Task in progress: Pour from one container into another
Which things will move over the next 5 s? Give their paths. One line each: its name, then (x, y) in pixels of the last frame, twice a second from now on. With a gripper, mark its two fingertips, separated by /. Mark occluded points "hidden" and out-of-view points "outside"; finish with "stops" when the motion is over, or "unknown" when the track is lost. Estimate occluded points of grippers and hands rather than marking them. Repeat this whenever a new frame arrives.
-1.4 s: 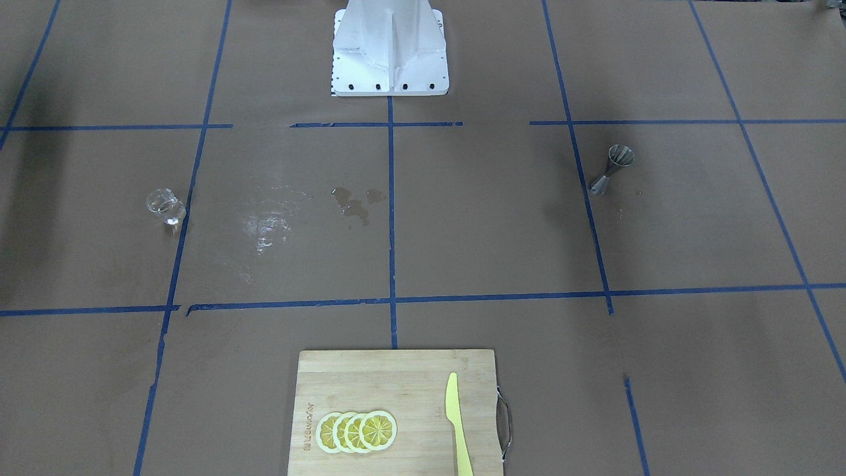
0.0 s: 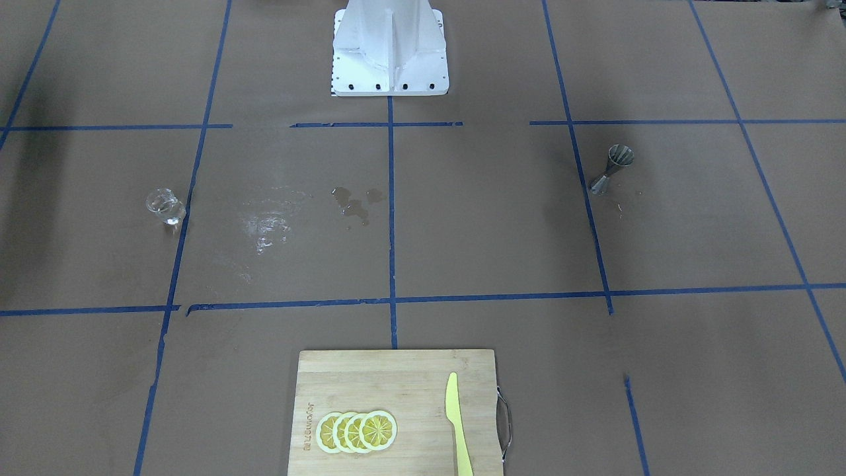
robot's left gripper: outside outside outside outside (813, 216)/(757, 204) (716, 217)/(663, 211) (661, 183)/(611, 182) (654, 161)/(609, 162) (652, 158)/(607, 160) (650, 161)/(606, 163) (647, 164)/(604, 167)

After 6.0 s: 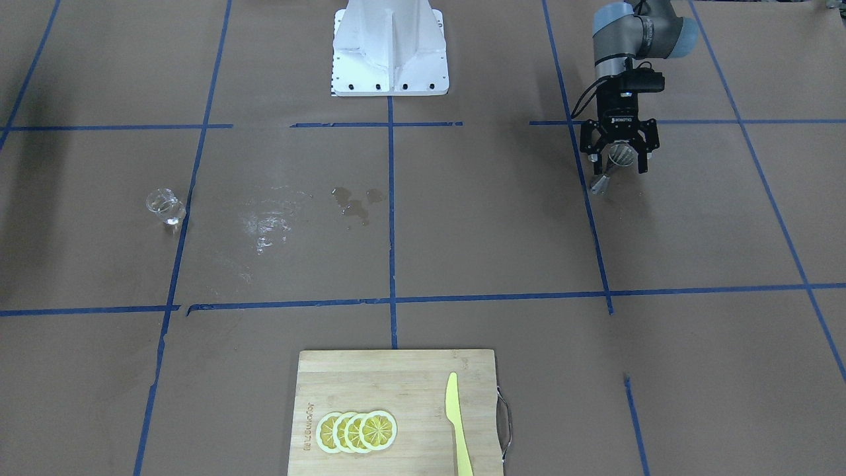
steel double-cone jigger: (611, 171) (611, 171) (611, 171) (611, 171) (611, 171) (611, 171) (611, 171) (611, 171) (613, 169) (614, 167) (591, 154)
robot's left gripper: (642, 174)/(600, 175) (635, 177)/(594, 178) (634, 179)/(596, 180) (634, 180)/(601, 181) (628, 180)/(601, 181) (624, 180)/(601, 180) (621, 179)/(600, 180) (615, 179)/(602, 179) (620, 177)/(609, 177) (617, 175)/(607, 175) (611, 164)/(601, 163)

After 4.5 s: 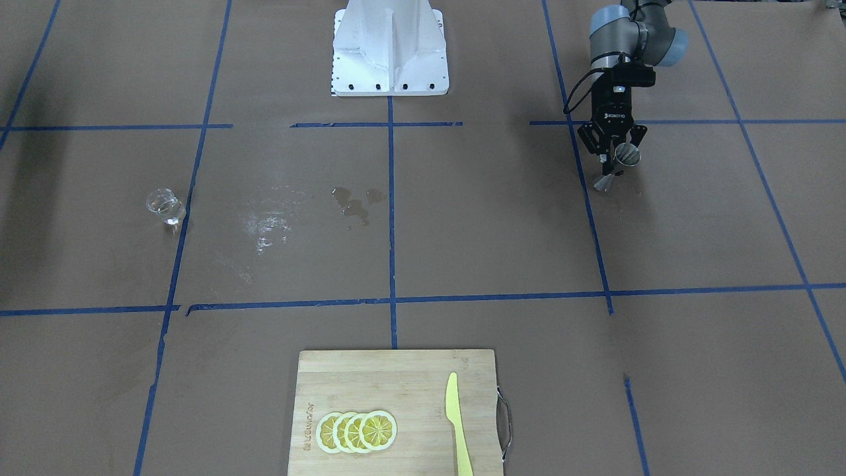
steel double-cone jigger: (616, 168) (593, 155) (571, 142) (524, 135) (473, 133) (446, 150) (418, 167) (397, 181) (391, 188) stops
robot's left gripper: (618, 176)/(608, 175) (612, 166)/(602, 164) (579, 152)/(569, 149) (507, 142)/(496, 139) (470, 144)/(459, 140) (442, 162)/(431, 159) (421, 179)/(411, 174) (398, 195)/(388, 190) (396, 203)/(386, 198) stops
robot's right gripper: outside outside outside outside outside (15, 157)/outside (105, 158)/(58, 181) (156, 168)/(107, 183) (176, 164)/(123, 173) (181, 173)/(130, 176) (189, 181)/(139, 183)

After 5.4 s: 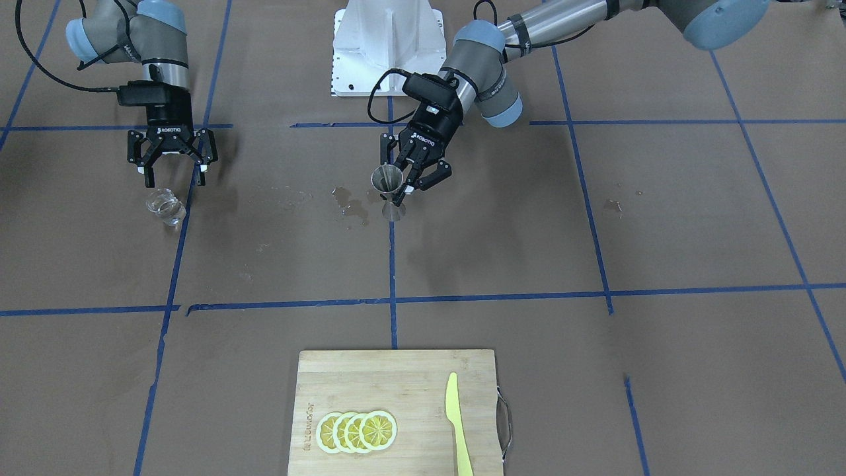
small clear glass cup: (165, 208) (165, 208) (165, 208) (165, 208) (165, 207) (165, 206) (164, 205) (178, 198) (201, 187) (213, 181) (260, 159)
robot's right gripper: (202, 189)/(154, 191) (202, 193)/(154, 194) (194, 201)/(147, 202) (197, 210)/(149, 209) (201, 220)/(155, 220) (196, 222)/(156, 222) (182, 225)/(157, 225) (188, 215)/(162, 216) (208, 204)/(179, 207) (264, 189)/(233, 192) (307, 167)/(273, 169)

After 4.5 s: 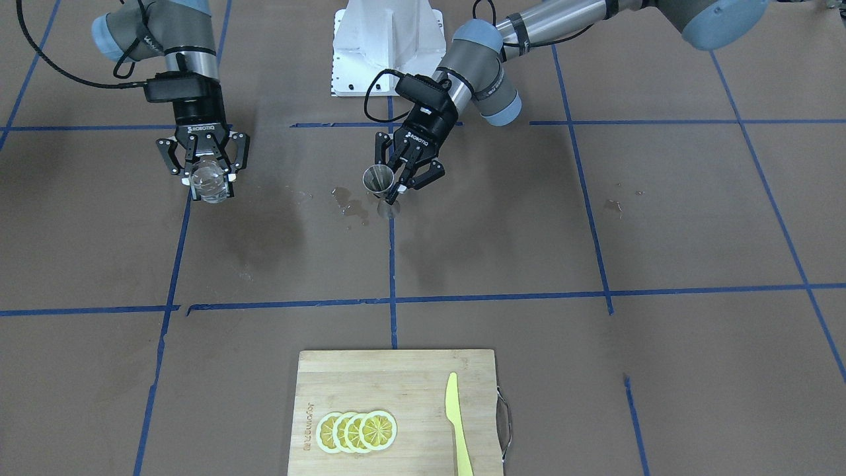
small clear glass cup: (209, 182) (256, 161) (303, 140) (324, 137) (337, 140) stops
robot's right gripper: (259, 191)/(228, 194) (303, 169)/(270, 171) (329, 156)/(294, 157) (340, 153)/(307, 154) (356, 160)/(323, 160) (358, 163)/(326, 163) (358, 162)/(327, 162) (354, 163)/(325, 163) (348, 165)/(321, 164) (343, 167)/(317, 166) (342, 171)/(317, 170)

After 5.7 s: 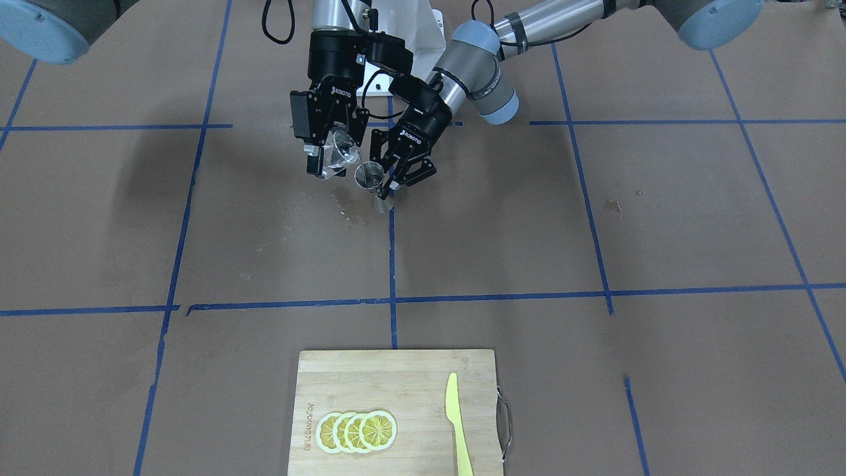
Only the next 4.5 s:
steel double-cone jigger: (375, 185) (375, 183) (379, 179) (393, 173) (407, 166) (439, 160) (525, 157) (645, 156) (654, 155) (663, 155)
small clear glass cup: (338, 151) (340, 149) (333, 147) (310, 145) (286, 143) (259, 146) (228, 159) (213, 163) stops
robot's left gripper: (379, 198)/(371, 193) (379, 196)/(371, 191) (379, 195)/(370, 190) (378, 194)/(369, 189) (384, 185)/(375, 180) (433, 173)/(423, 168) (532, 171)/(520, 168) (651, 168)/(638, 166) (701, 169)/(689, 167) (674, 164)/(664, 162)
robot's right gripper: (340, 176)/(317, 175) (340, 175)/(317, 174) (348, 169)/(323, 168) (368, 161)/(337, 162) (329, 156)/(293, 160) (282, 166)/(245, 169) (248, 181)/(212, 183) (234, 184)/(199, 187) stops

